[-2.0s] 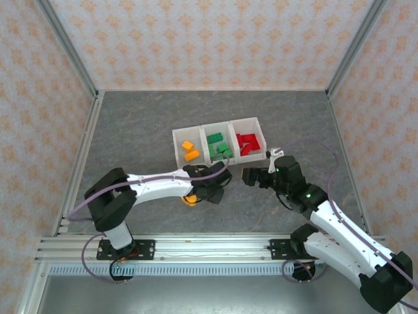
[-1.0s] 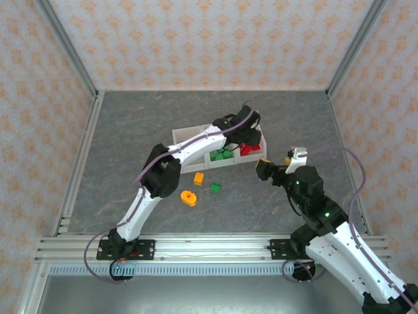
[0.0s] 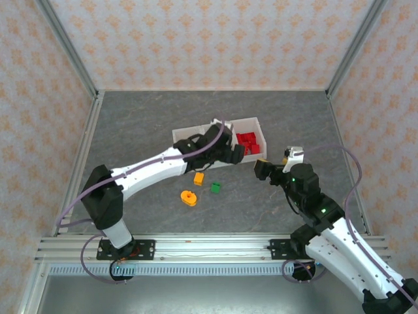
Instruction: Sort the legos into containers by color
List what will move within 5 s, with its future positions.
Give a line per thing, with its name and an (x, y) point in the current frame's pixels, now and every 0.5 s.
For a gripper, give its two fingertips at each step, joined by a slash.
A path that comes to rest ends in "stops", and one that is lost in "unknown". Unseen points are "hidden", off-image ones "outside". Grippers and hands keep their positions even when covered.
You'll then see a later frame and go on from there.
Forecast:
green lego brick: (215, 188) (215, 188) hidden hidden hidden hidden hidden (217, 143) stops
robot's left gripper: (216, 144)/(239, 149) (208, 172)/(230, 177) (208, 181)/(224, 185) (212, 185)/(222, 187) (215, 185)/(221, 187) (221, 167)/(228, 168) (219, 130)/(226, 129) (212, 131)/(225, 130) (193, 132)/(216, 131) (189, 165)/(212, 168) (189, 179)/(210, 184)

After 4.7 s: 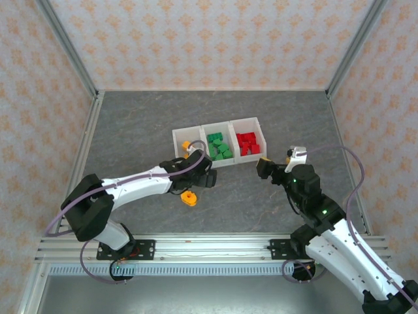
robot's left gripper: (188, 171)/(211, 175) (189, 180)/(208, 186) (189, 178)/(201, 180) (194, 176)/(201, 177) (198, 166)/(204, 167) (182, 148)/(189, 148) (185, 144)/(191, 144) (183, 144)/(192, 143) (173, 141)/(195, 139) (175, 179)/(197, 180) (173, 200)/(195, 203)
robot's right gripper: (262, 158)/(285, 159) (250, 165)/(272, 163) stops

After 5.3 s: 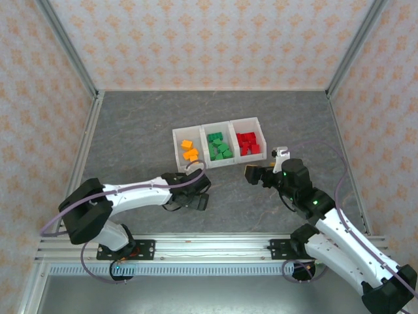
orange rounded lego piece: hidden (189, 198) (189, 198) hidden hidden hidden (187, 147) stops
robot's left gripper: (180, 195)/(201, 201) (178, 191)/(198, 197) (182, 193)/(198, 199) (185, 193)/(197, 198) (179, 155)/(193, 156) (179, 140)/(193, 140) (176, 138)/(196, 136) (156, 141)/(179, 137) (118, 163)/(140, 152) (103, 167)/(126, 155) (106, 163)/(131, 152)
robot's right gripper: (248, 166)/(270, 165) (249, 166)/(270, 164) (249, 166)/(270, 164) (249, 166)/(270, 164) (249, 166)/(270, 164) (249, 165)/(271, 164) (249, 166)/(271, 164) (250, 165)/(272, 164) (260, 143)/(282, 146) (288, 142)/(310, 151) (283, 147)/(305, 153)

